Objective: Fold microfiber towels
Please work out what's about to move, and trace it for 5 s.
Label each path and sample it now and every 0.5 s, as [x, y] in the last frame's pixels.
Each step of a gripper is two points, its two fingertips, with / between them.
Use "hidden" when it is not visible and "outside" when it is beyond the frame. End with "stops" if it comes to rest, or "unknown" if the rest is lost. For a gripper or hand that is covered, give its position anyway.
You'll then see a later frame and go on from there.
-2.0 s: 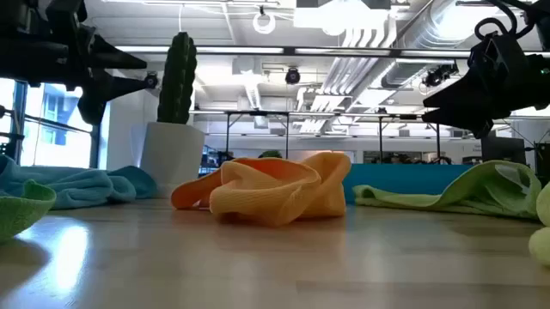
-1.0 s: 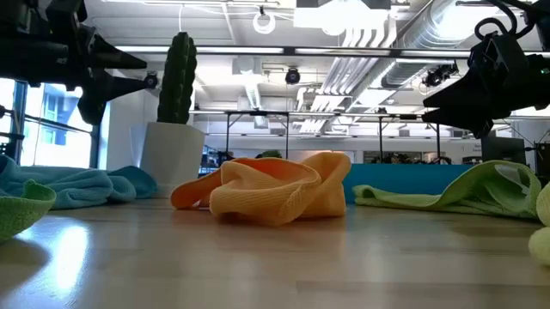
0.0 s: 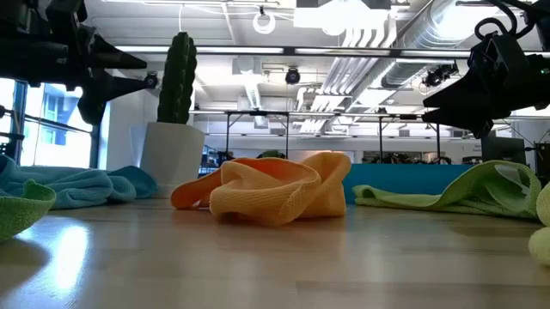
robot's left gripper: [148, 78]/[146, 61] [148, 78]/[146, 61] [148, 78]/[146, 61] [148, 78]/[146, 61] [148, 78]/[146, 61] [148, 74]/[147, 55] [148, 74]/[148, 54] [146, 34]/[142, 15] outside outside [260, 19]/[265, 4]
robot's right gripper: [423, 105]/[422, 118] [423, 105]/[422, 118] [423, 105]/[422, 118] [423, 106]/[422, 118] [422, 106]/[420, 110] [418, 58]/[416, 77] [419, 44]/[417, 65] [415, 37]/[414, 58] [383, 31]/[389, 46] [368, 46]/[377, 57] [367, 66]/[375, 80]

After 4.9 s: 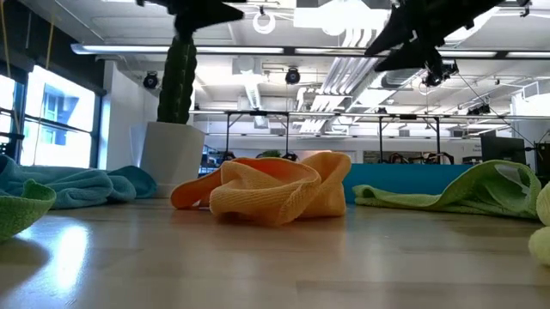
orange microfiber towel: [266, 189] [263, 190] [259, 192] [194, 189] [114, 186] [50, 183] stops
green microfiber towel: [468, 193] [468, 193] [468, 193] [468, 193] [468, 193] [469, 193] [470, 193] [471, 195] [472, 194] [465, 182] [454, 164]
robot's left gripper: [247, 12]/outside [291, 71]/[298, 60] [263, 180]/[274, 175] [136, 222]/[133, 223] outside [153, 38]/[149, 10] [234, 28]/[239, 6] [250, 40]/[258, 21] [260, 28]/[267, 9] [260, 28]/[264, 13] [249, 73]/[250, 69]
robot's right gripper: [365, 58]/[373, 72] [372, 91]/[380, 105] [402, 107]/[405, 121] [422, 116]/[422, 127] [446, 135]/[445, 142] [409, 112]/[412, 125] [474, 177]/[483, 181] [496, 180]/[499, 179] [511, 182]/[510, 178] [493, 160]/[493, 160] [449, 106]/[449, 106]

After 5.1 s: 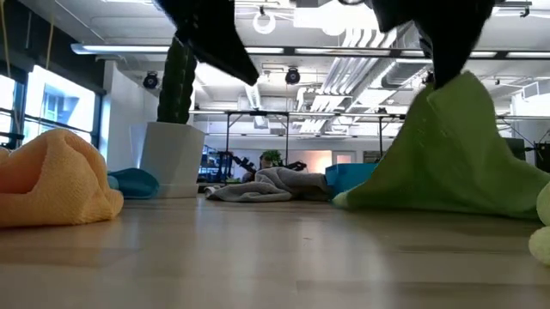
green microfiber towel: [452, 160] [412, 142] [374, 134] [360, 131] [356, 129] [354, 129] [350, 127] [339, 127] [333, 148] [329, 153] [326, 157]
robot's left gripper: [257, 79]/[259, 75] [326, 38]/[335, 29] [341, 28]/[350, 15] [301, 80]/[312, 75] [293, 93]/[304, 87] [296, 122]/[304, 119] [299, 89]/[299, 89] [263, 47]/[263, 47] [256, 50]/[256, 50] [251, 64]/[251, 64] [245, 80]/[245, 80]
robot's right gripper: [441, 94]/[441, 94] [390, 49]/[390, 49] [361, 19]/[361, 19] [354, 7]/[354, 7] [353, 8]/[353, 8] [349, 8]/[349, 8] [354, 8]/[354, 9] [367, 56]/[367, 56] [380, 137]/[380, 137] [385, 145]/[393, 154] [399, 155]/[409, 160]

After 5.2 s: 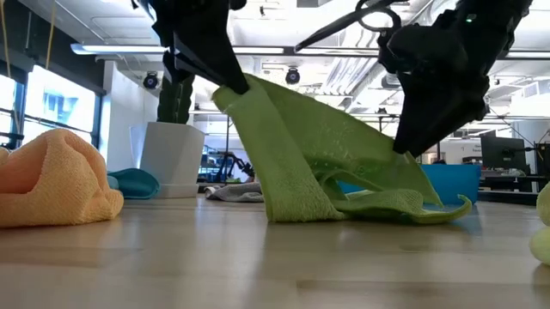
green microfiber towel: [325, 159] [320, 163] [317, 165] [316, 165] [318, 158] [320, 135] [311, 106] [317, 94] [318, 100] [321, 130] [325, 154]
robot's left gripper: [245, 88]/[245, 88] [241, 95]/[241, 95] [239, 97]/[239, 97] [238, 97]/[238, 97] [242, 75]/[242, 75] [246, 56]/[246, 56] [261, 11]/[261, 11] outside [254, 5]/[254, 5] [241, 79]/[241, 79] [227, 93]/[227, 93]
robot's right gripper: [397, 153]/[407, 158] [402, 161]/[413, 164] [399, 197]/[408, 204] [391, 189]/[392, 190] [406, 187]/[406, 187] [406, 108]/[406, 108] [400, 53]/[400, 53] [388, 27]/[388, 27] [389, 43]/[389, 43] [414, 83]/[414, 83] [531, 121]/[531, 121]

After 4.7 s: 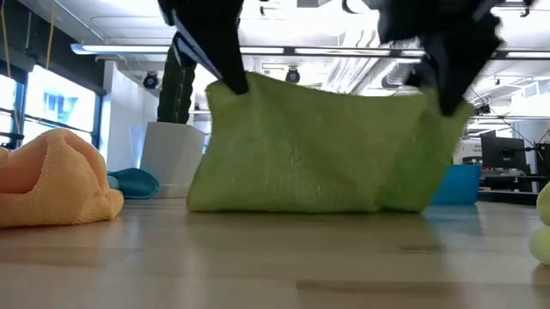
green microfiber towel: [325, 148] [325, 159] [325, 170] [322, 179] [317, 185] [312, 186] [312, 195] [315, 198] stops
robot's left gripper: [240, 91]/[240, 91] [229, 91]/[229, 91] [231, 129]/[231, 129] [229, 144]/[229, 144] [232, 154]/[232, 154] [222, 155]/[222, 155] [221, 155]/[223, 156] [222, 159]/[223, 160] [240, 170]/[243, 170] [221, 202]/[223, 204] [204, 216]/[203, 220]
robot's right gripper: [450, 120]/[450, 120] [542, 120]/[542, 120] [450, 158]/[450, 158] [418, 164]/[418, 164] [409, 186]/[409, 186] [395, 183]/[392, 182] [411, 172]/[403, 169] [418, 160]/[416, 162] [411, 157]/[414, 160] [434, 156]/[436, 159] [480, 160]/[478, 161]

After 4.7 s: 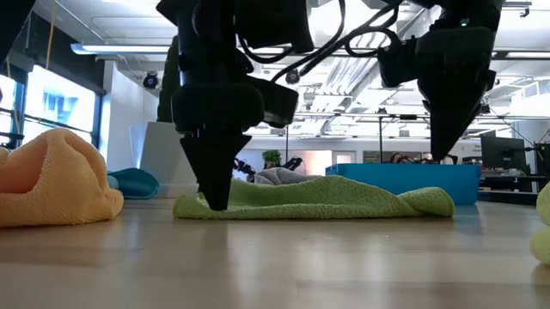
green microfiber towel: [314, 200] [312, 200] [310, 201] [310, 201] [310, 201] [310, 201] [309, 201] [314, 201] [328, 202] [339, 203] [340, 204]
robot's left gripper: [211, 213]/[211, 216] [203, 217]/[202, 221] stops
robot's right gripper: [437, 157]/[439, 160] [460, 154]/[457, 157] [463, 169]/[464, 176] [448, 166]/[450, 177] [413, 174]/[430, 192] [425, 184]/[439, 199] [418, 203]/[426, 213] [442, 209]/[442, 209] [508, 209]/[508, 209] [485, 187]/[486, 192] [419, 162]/[423, 166]

